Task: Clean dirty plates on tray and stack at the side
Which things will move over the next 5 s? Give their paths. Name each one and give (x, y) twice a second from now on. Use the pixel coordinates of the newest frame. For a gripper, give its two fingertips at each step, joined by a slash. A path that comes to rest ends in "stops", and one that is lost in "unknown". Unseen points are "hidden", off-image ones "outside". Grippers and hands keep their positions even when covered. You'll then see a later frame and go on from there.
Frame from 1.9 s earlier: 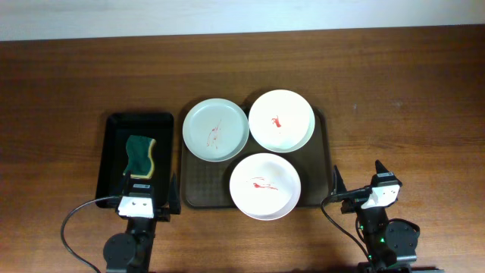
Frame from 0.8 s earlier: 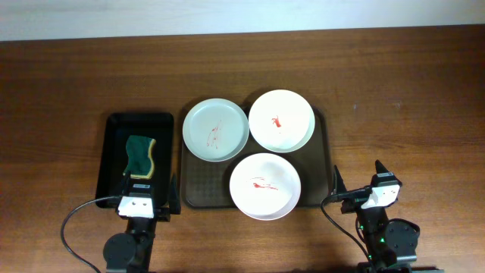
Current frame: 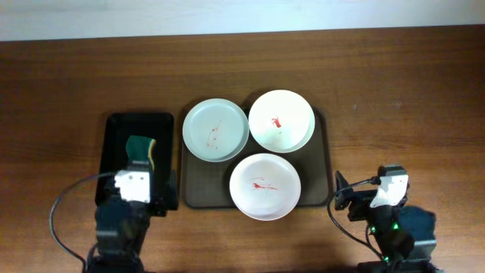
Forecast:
green and yellow sponge: (140, 157) hidden (141, 157) (142, 157) (142, 155) (149, 172) (149, 174) (157, 170) (164, 160) (157, 148) (156, 149)
small black tray: (136, 160) (136, 160) (136, 160) (136, 160) (136, 160) (136, 160) (136, 160) (138, 160) (143, 160) stops
robot's left gripper: (127, 168)/(169, 170) (141, 169)/(180, 172) (105, 160)/(144, 151) (130, 162)/(143, 159) (138, 158)/(138, 158) (135, 171)/(156, 167) (147, 171)/(147, 171) (152, 165)/(152, 165) (168, 165)/(168, 165) (154, 139)/(154, 139) (147, 138)/(147, 138)
robot's right gripper: (339, 173)/(378, 169) (333, 166)/(372, 162) (329, 167)/(367, 162) (330, 167)/(366, 162) (326, 166)/(361, 163) (304, 171)/(330, 172) (295, 185)/(307, 184) (299, 185)/(303, 184) stops

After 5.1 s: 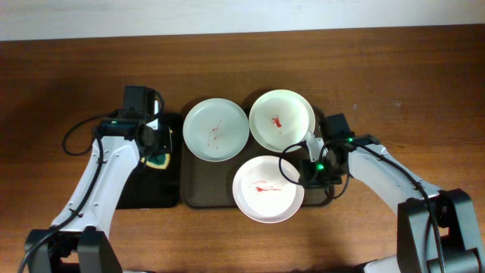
green and yellow sponge: (157, 150) (247, 152) (272, 179) (242, 170) (200, 157) (167, 163) (161, 167) (161, 164) (161, 161) (160, 165) (158, 169)
pale pink plate: (268, 190) (268, 190) (268, 190) (266, 189) (266, 187) (276, 180) (285, 159) (283, 148) (285, 145) (290, 138) (333, 132)
robot's left gripper: (153, 143)/(153, 143) (245, 149)/(245, 149) (281, 177)/(281, 177) (249, 171)/(249, 171) (188, 147)/(188, 147) (165, 160)/(165, 160) (138, 169)/(169, 163) (133, 179)/(166, 172) (143, 181)/(157, 178) (134, 173)/(161, 168) (142, 169)/(166, 164)
robot's right gripper: (300, 183)/(301, 183) (301, 183)/(301, 183) (301, 183)/(301, 183) (297, 185)/(302, 185) (296, 188)/(297, 188) (312, 164)/(312, 164) (312, 145)/(312, 145) (310, 132)/(311, 132) (315, 133)/(315, 133) (304, 137)/(304, 137) (393, 133)/(393, 133)

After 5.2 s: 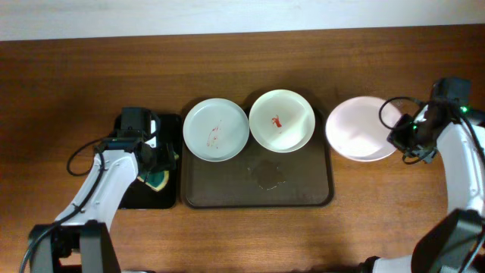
pale pink plate: (364, 129) (346, 138) (348, 140) (348, 140) (351, 141) (365, 146) (374, 147) stops
pale blue plate: (216, 130) (215, 130) (215, 130) (215, 130) (215, 130) (215, 130) (215, 130) (215, 130) (219, 138) (224, 152) (224, 165)
robot's right gripper: (397, 144)/(398, 144) (373, 149)/(379, 152) (326, 147)/(327, 147) (317, 143)/(322, 143) (314, 148)/(320, 148) (338, 147)/(339, 147) (321, 113)/(334, 113) (245, 132)/(263, 130) (236, 145)/(254, 145) (258, 180)/(263, 181) (255, 166)/(255, 166)

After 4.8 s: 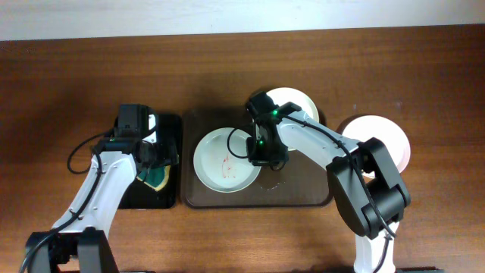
green and yellow sponge: (155, 171) (155, 171) (156, 171) (154, 166) (152, 160) (152, 161) (152, 161) (151, 162) (173, 164) (221, 169) (217, 170)
pale blue plate: (227, 160) (220, 173) (221, 173) (221, 173) (221, 173) (221, 173) (221, 173) (221, 173) (220, 172) (220, 169) (217, 165)
robot's left gripper: (143, 157)/(171, 151) (143, 157)/(171, 151) (137, 154)/(168, 151) (149, 161)/(164, 160) (150, 146)/(150, 146) (150, 147)/(150, 147) (148, 145)/(148, 145) (145, 149)/(145, 149) (181, 144)/(181, 144) (220, 159)/(220, 159) (210, 161)/(210, 161)
robot's right gripper: (254, 165)/(260, 165) (252, 171)/(252, 171) (251, 167)/(251, 167) stops

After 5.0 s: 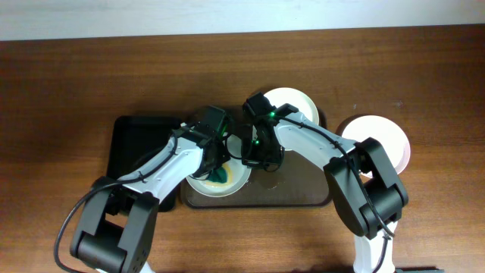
green and yellow sponge: (217, 170) (211, 157) (161, 165) (163, 164) (165, 165) stops
pale blue plate: (217, 165) (219, 165) (230, 169) (273, 143) (281, 131) (363, 122) (376, 142) (376, 147) stops
cream plate: (286, 119) (286, 119) (286, 119) (286, 119) (286, 119) (286, 119) (286, 119) (286, 119) (279, 130) (271, 143) (268, 149)
robot's left gripper: (210, 161)/(210, 161) (209, 144)/(209, 144) (162, 153)/(162, 153) (150, 164)/(174, 161) (158, 168)/(171, 166) (151, 160)/(177, 157) (150, 157)/(177, 154) (150, 157)/(178, 154) (150, 157)/(178, 153) (161, 165)/(171, 163) (151, 160)/(176, 156)
robot's right gripper: (250, 167)/(250, 167) (249, 168)/(254, 168) (264, 165)/(264, 165) (300, 131)/(300, 131) (298, 126)/(298, 126) (406, 133)/(406, 134) (368, 129)/(381, 139) (307, 121)/(321, 123) (300, 150)/(305, 150) (298, 150)/(300, 150) (298, 150)/(300, 150)

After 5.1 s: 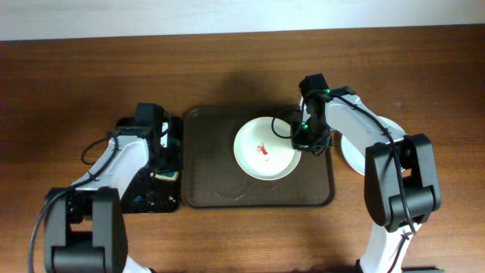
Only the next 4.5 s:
green and yellow sponge: (167, 162) (167, 162) (164, 163) (159, 148) (153, 136) (151, 136) (183, 139) (236, 142) (243, 151) (230, 150)
cream plate: (268, 149) (268, 149) (268, 149) (268, 149) (268, 149) (268, 149) (261, 150) (251, 153) stops
robot's left gripper: (152, 166)/(177, 163) (162, 169)/(166, 169) (156, 157)/(171, 155) (156, 138)/(157, 138) (145, 124)/(145, 124) (139, 122)/(139, 122) (148, 131)/(148, 131) (236, 136)/(236, 136) (234, 146)/(234, 146) (229, 140)/(229, 140)
robot's right gripper: (299, 150)/(300, 150) (299, 150)/(300, 150) (299, 150)/(300, 150) (299, 150)/(299, 150) (299, 150)/(299, 150) (299, 150)/(299, 150) (299, 150)/(299, 150) (283, 155)/(283, 155) (282, 157)/(282, 157) (278, 154)/(286, 155)

